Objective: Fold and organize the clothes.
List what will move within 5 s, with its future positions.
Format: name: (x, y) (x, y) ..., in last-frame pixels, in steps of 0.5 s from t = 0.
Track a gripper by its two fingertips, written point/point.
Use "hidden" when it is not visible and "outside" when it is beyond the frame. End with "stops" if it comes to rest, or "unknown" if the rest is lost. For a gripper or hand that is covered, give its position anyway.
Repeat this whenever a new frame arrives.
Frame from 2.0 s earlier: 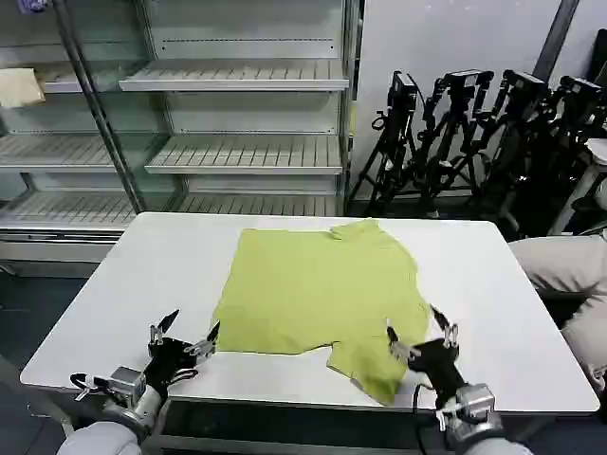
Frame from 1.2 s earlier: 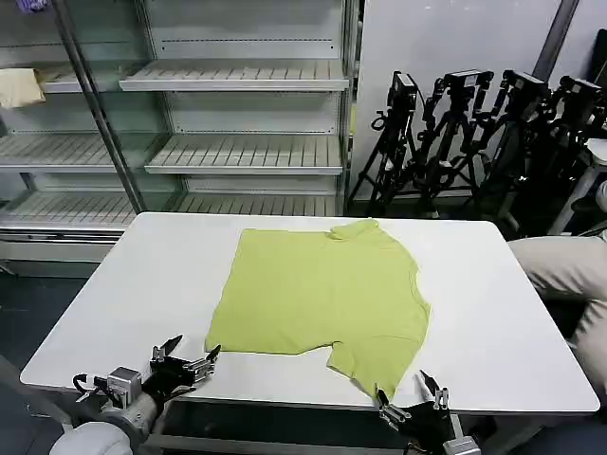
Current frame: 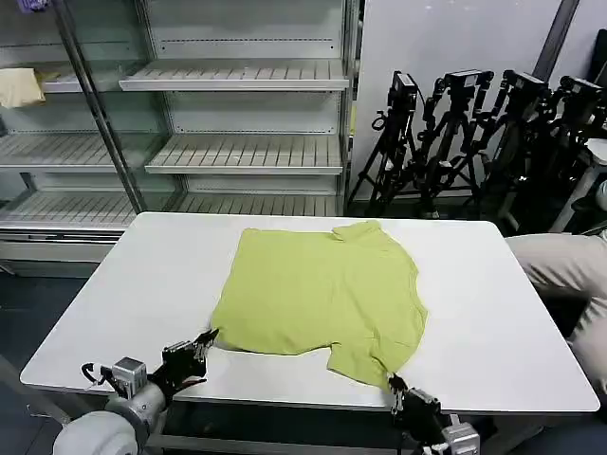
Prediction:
lime green T-shirt: (326, 295) (327, 279) (327, 273) (326, 271) (325, 271) (324, 272) (324, 272) (325, 288) (326, 305) (328, 318) (329, 329)
robot's left gripper: (217, 325)/(217, 325) (225, 290)/(225, 290) (229, 273)/(230, 273) (210, 271)/(239, 275) (204, 283)/(233, 288) (222, 294)/(222, 295) (227, 298)/(228, 298) (219, 322)/(220, 322) (183, 347)/(217, 354) (177, 321)/(212, 331) (212, 278)/(242, 286)
robot's right gripper: (397, 345)/(397, 345) (403, 291)/(403, 291) (389, 279)/(389, 279) (369, 278)/(400, 270) (389, 290)/(421, 284) (410, 307)/(410, 307) (411, 314)/(411, 314) (419, 334)/(419, 334) (409, 363)/(447, 355) (418, 316)/(457, 308) (391, 257)/(424, 254)

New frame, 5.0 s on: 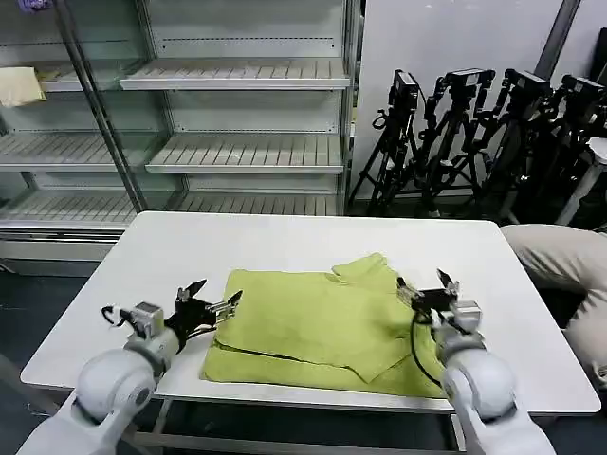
lime green T-shirt: (329, 329) (329, 329) (329, 329) (324, 326) (322, 321) (321, 320) (319, 329) (319, 335) (319, 339) stops
robot's left gripper: (212, 278)/(242, 286) (219, 263)/(246, 269) (216, 266)/(242, 272) (231, 272)/(232, 272) (233, 271)/(234, 271) (227, 266)/(228, 266) (220, 282)/(221, 283) (217, 299)/(218, 299) (202, 310)/(232, 318) (194, 307)/(226, 311) (219, 325)/(219, 325)
robot's right gripper: (391, 257)/(424, 254) (380, 248)/(409, 247) (367, 251)/(395, 250) (376, 255)/(376, 255) (374, 251)/(374, 251) (385, 246)/(385, 246) (385, 269)/(385, 269) (398, 288)/(398, 288) (381, 297)/(415, 291) (399, 298)/(436, 293) (416, 303)/(455, 299)

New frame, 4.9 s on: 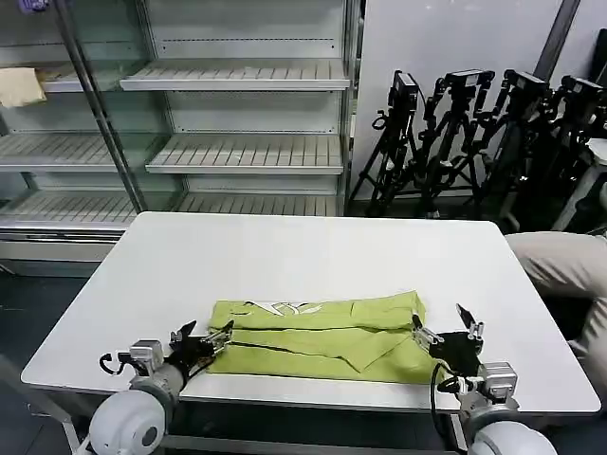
lime green T-shirt: (321, 339) (321, 339) (315, 339) (234, 330) (219, 326) (231, 327) (246, 328) (254, 329) stops
robot's left gripper: (207, 321)/(226, 321) (228, 330)/(229, 330) (226, 325)/(226, 325) (138, 302)/(138, 302) (136, 276)/(136, 276) (228, 300)/(229, 301) (263, 304)/(264, 304) (272, 293)/(273, 293) (263, 277)/(296, 289) (214, 274)/(247, 282) (190, 314)/(221, 317)
robot's right gripper: (413, 303)/(452, 299) (418, 306)/(457, 302) (424, 306)/(464, 302) (431, 305)/(472, 301) (435, 303)/(476, 299) (441, 301)/(483, 297) (442, 304)/(486, 300) (444, 305)/(488, 302) (444, 308)/(487, 306) (440, 304)/(483, 301) (437, 299)/(480, 297)

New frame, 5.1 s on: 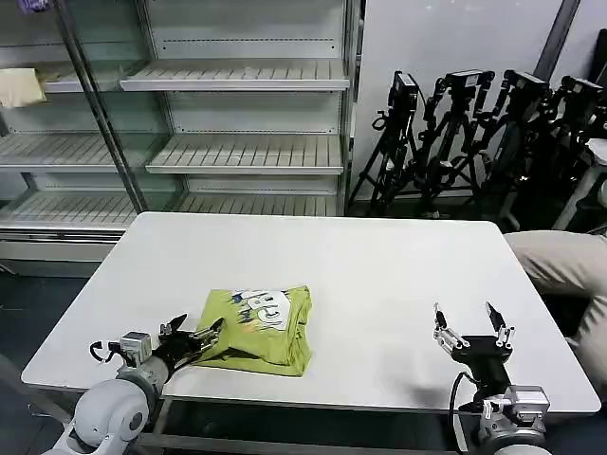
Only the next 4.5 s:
lime green T-shirt: (254, 331) (254, 331) (250, 330) (159, 315) (131, 292) (190, 304) (237, 308) (257, 308) (274, 314) (277, 315)
robot's left gripper: (204, 318)/(207, 318) (211, 324)/(211, 324) (215, 322)/(215, 322) (128, 296)/(128, 296) (94, 247)/(94, 247) (235, 311)/(236, 312) (266, 276)/(267, 276) (279, 274)/(313, 270) (216, 237)/(249, 236) (149, 238)/(184, 244)
robot's right gripper: (437, 298)/(480, 297) (431, 296)/(474, 295) (427, 296)/(470, 295) (422, 291)/(464, 290) (419, 289)/(461, 288) (428, 289)/(471, 288) (436, 276)/(479, 273) (428, 266)/(469, 263) (417, 259)/(456, 255) (413, 256)/(452, 252)

